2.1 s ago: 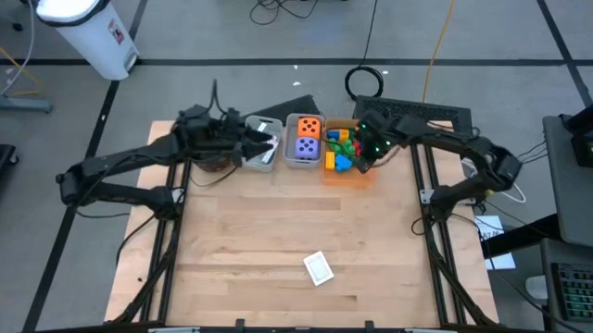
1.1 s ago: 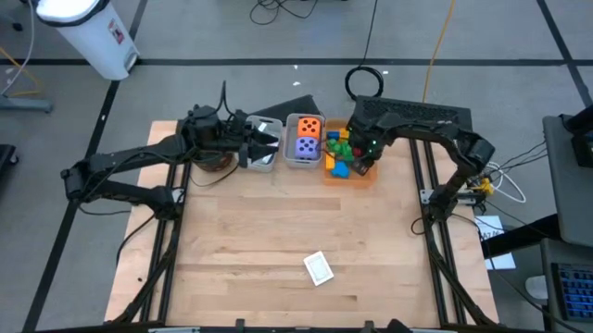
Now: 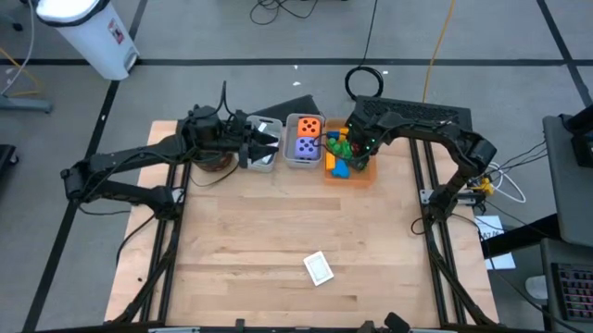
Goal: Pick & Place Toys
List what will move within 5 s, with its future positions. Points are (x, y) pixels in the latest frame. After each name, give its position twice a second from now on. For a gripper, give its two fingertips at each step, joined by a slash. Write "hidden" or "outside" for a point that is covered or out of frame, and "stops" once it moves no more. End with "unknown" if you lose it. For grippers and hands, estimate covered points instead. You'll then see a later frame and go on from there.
robot's left gripper: (279, 140)/(279, 149) (279, 141)/(279, 149) (283, 178)/(280, 185) (282, 208)/(280, 218) (269, 244)/(263, 257) (255, 261)/(245, 277) (256, 258)/(248, 275) (258, 254)/(251, 270) (258, 254)/(250, 271) (257, 255)/(250, 271) (254, 248)/(246, 264)
robot's right gripper: (359, 160)/(364, 154) (354, 142)/(362, 136) (348, 152)/(351, 147) (333, 213)/(332, 202) (300, 263)/(300, 252) (287, 290)/(291, 282) (314, 258)/(320, 253) (299, 266)/(306, 259) (281, 270)/(292, 258) (273, 272)/(278, 255) (277, 303)/(282, 289)

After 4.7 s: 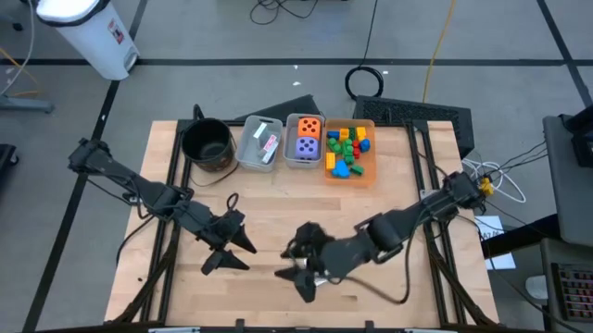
white playing card box: (319, 268) (319, 268) (319, 268) hidden hidden hidden hidden (314, 277) (312, 279) (316, 275) (325, 266)
robot's left gripper: (257, 254)/(249, 271) (251, 243)/(242, 259) (249, 237)/(240, 254) stops
robot's right gripper: (277, 273)/(282, 257) (281, 302)/(288, 288) (304, 282)/(315, 273) (305, 275)/(316, 267) (308, 274)/(316, 268) (308, 275)/(316, 269) (314, 273)/(331, 259) (305, 282)/(323, 270) (299, 280)/(319, 270) (300, 274)/(320, 265) (315, 266)/(334, 255)

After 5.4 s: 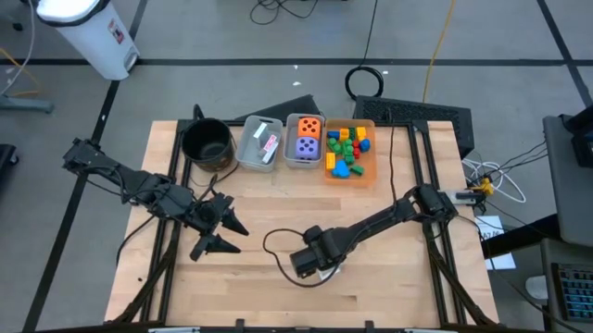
white playing card box: (325, 265) (325, 265) (325, 265) (325, 264) (327, 264) (328, 264) (328, 259) (313, 242) (299, 226) (293, 219) (292, 218)
robot's left gripper: (249, 236)/(241, 253) (249, 236)/(241, 253) (249, 236)/(241, 253) (249, 236)/(241, 253) (249, 236)/(241, 253) (249, 236)/(241, 253) (249, 236)/(241, 253) (250, 233)/(244, 248) (256, 219)/(253, 228) (266, 210)/(269, 213) (281, 210)/(286, 210)
robot's right gripper: (313, 263)/(333, 252) (317, 259)/(337, 248) (316, 263)/(336, 254) (316, 265)/(335, 255) (318, 268)/(337, 258) (319, 267)/(335, 259) (315, 261)/(332, 252) (306, 251)/(322, 242) (287, 234)/(300, 223) (284, 231)/(294, 216) (285, 232)/(294, 215)

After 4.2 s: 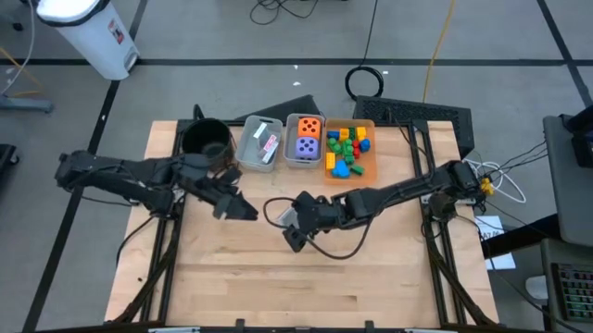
white playing card box: (293, 219) (292, 218) (292, 217) (292, 216) (293, 214) (294, 212) (294, 209) (296, 203) (300, 191) (297, 141) (273, 114)
robot's left gripper: (258, 214)/(256, 220) (272, 209)/(276, 210) (284, 210)/(288, 210) (285, 213)/(291, 213) (287, 208)/(292, 208) (288, 208)/(290, 207) (288, 208)/(290, 208) (289, 204)/(290, 204) (288, 191)/(290, 190) (289, 141)/(289, 140) (266, 108)/(269, 108)
robot's right gripper: (284, 232)/(296, 219) (284, 231)/(294, 216) (286, 230)/(295, 214) (288, 225)/(296, 208) (289, 223)/(296, 206) (290, 221)/(297, 205) (289, 222)/(297, 204) (291, 217)/(299, 199) (304, 201)/(313, 183) (316, 171)/(327, 153) (329, 155)/(339, 140)

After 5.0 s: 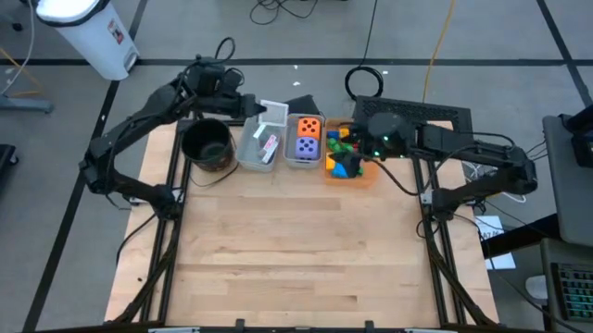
white playing card box: (273, 114) (265, 118) (257, 123) (252, 127) (257, 132) (259, 135) (260, 136) (262, 136) (268, 138) stops
robot's left gripper: (266, 108)/(269, 108) (253, 113)/(257, 114) (239, 114)/(244, 114) (244, 119)/(249, 121) (254, 125)/(259, 126) (253, 125)/(257, 126) (256, 130)/(260, 131) (258, 128)/(263, 130) (260, 124)/(271, 127) (269, 80)/(274, 83) (203, 66)/(207, 77)
robot's right gripper: (329, 155)/(339, 140) (339, 169)/(346, 160) (340, 167)/(348, 159) (341, 162)/(349, 156) (341, 163)/(349, 156) (341, 163)/(349, 157) (341, 163)/(349, 157) (341, 163)/(349, 157) (341, 163)/(349, 157) (344, 153)/(351, 146) (380, 128)/(384, 120)

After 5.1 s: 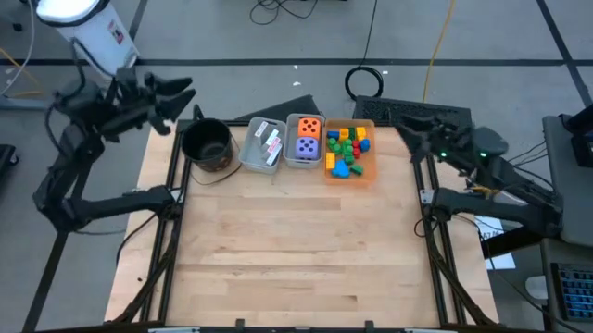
robot's left gripper: (198, 75)/(201, 85) (201, 103)/(203, 109) (213, 113)/(216, 118) (219, 116)/(224, 120) (228, 122)/(234, 129) (230, 137)/(236, 143) (229, 140)/(237, 146) (231, 145)/(239, 152) (231, 145)/(239, 152) (220, 140)/(225, 147) (218, 142)/(221, 150)
robot's right gripper: (390, 124)/(395, 116) (404, 129)/(406, 126) (385, 142)/(385, 142) (378, 153)/(378, 153) (378, 154)/(379, 152) (379, 152)/(382, 148) (375, 156)/(379, 152) (375, 157)/(379, 152) (375, 157)/(379, 152) (380, 154)/(383, 149) (385, 151)/(388, 146)

